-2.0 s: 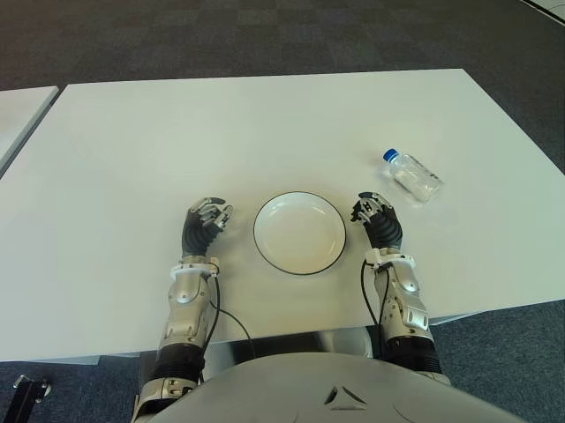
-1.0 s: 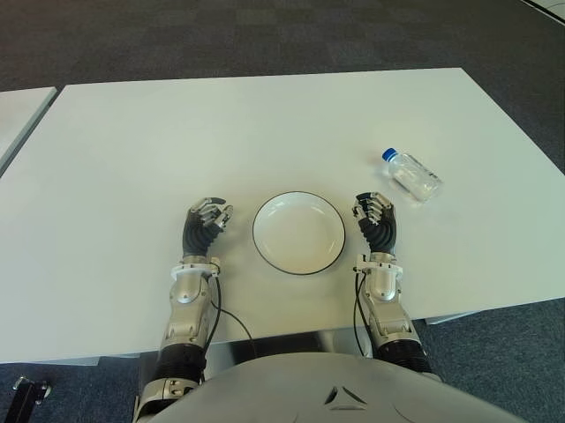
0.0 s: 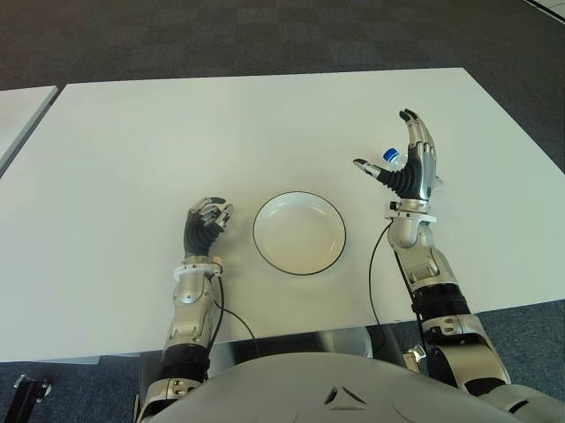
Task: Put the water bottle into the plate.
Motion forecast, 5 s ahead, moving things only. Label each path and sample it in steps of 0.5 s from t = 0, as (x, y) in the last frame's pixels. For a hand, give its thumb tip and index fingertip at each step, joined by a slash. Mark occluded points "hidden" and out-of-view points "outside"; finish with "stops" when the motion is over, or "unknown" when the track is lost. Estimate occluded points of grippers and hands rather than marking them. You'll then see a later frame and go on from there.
left robot hand: (230, 206)/(224, 201) (230, 206)/(223, 201) (228, 206)/(221, 201) (227, 208)/(221, 203) (229, 208)/(222, 203) (228, 209)/(221, 204) (226, 208)/(220, 204) (223, 207)/(218, 203) (222, 207)/(217, 203) (222, 207)/(216, 203) (218, 207)/(212, 203)
right robot hand: (356, 161)/(406, 110) (366, 145)/(410, 110) (373, 143)/(410, 124) (380, 158)/(413, 147) (385, 172)/(418, 158) (387, 178)/(421, 162) (386, 185)/(423, 166) (388, 190)/(424, 168) (389, 191)/(427, 168) (390, 191)/(429, 167) (394, 188)/(434, 167)

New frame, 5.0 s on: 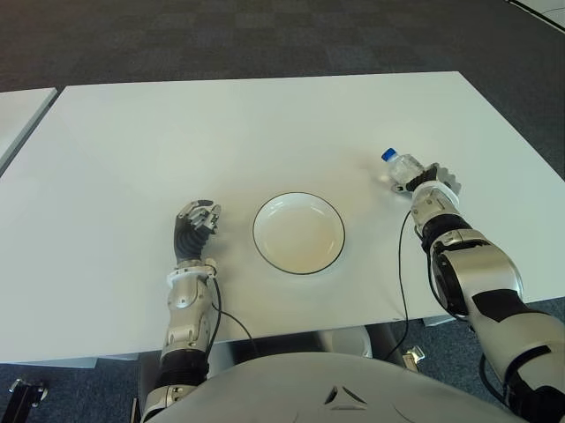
clear water bottle with blue cap: (411, 175) (428, 161) (427, 150) (420, 154) (413, 144) (387, 130) (360, 136) (334, 163) (309, 195) (293, 215) (290, 214)
right robot hand: (394, 188)/(434, 167) (401, 167)/(433, 164) (412, 145)/(409, 152) (414, 145)/(394, 152) (410, 136)/(384, 141) (374, 137)/(357, 132) (342, 157)/(332, 138) (322, 187)/(318, 158) (305, 219)/(306, 180) (295, 239)/(299, 193) (294, 239)/(292, 192)

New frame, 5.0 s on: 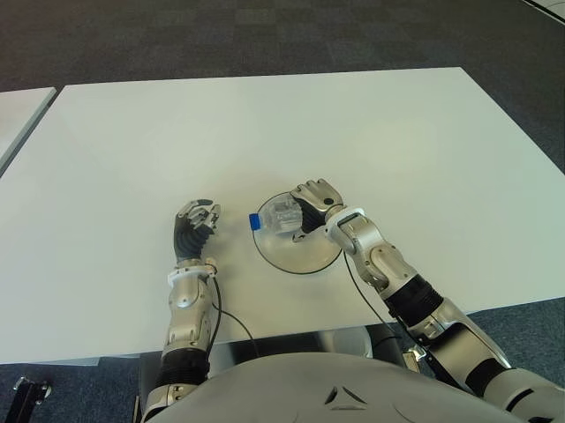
clear water bottle with blue cap: (290, 214) (291, 217) (290, 223) (294, 233) stops
right robot hand: (294, 239)/(292, 192) (293, 239)/(295, 193) (279, 239)/(284, 195) (276, 235)/(277, 190) (277, 233)/(277, 188) (282, 221)/(285, 175) (299, 204)/(313, 152) (312, 198)/(329, 154) (322, 201)/(336, 172) (333, 204)/(344, 190) (333, 207)/(341, 197)

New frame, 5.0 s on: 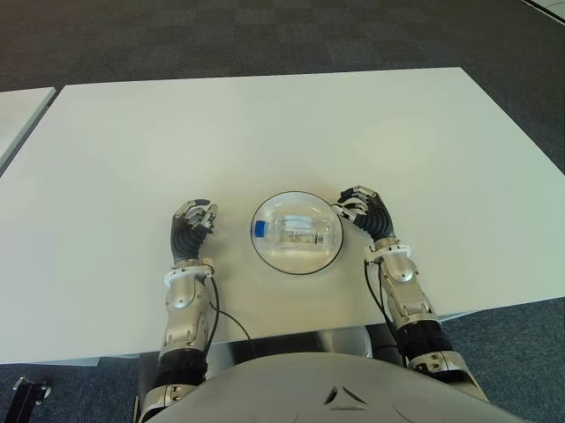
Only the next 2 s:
right robot hand: (333, 207)/(341, 197) (334, 209)/(338, 200) (339, 205)/(342, 199) (343, 204)/(345, 199) (352, 205)/(356, 202)

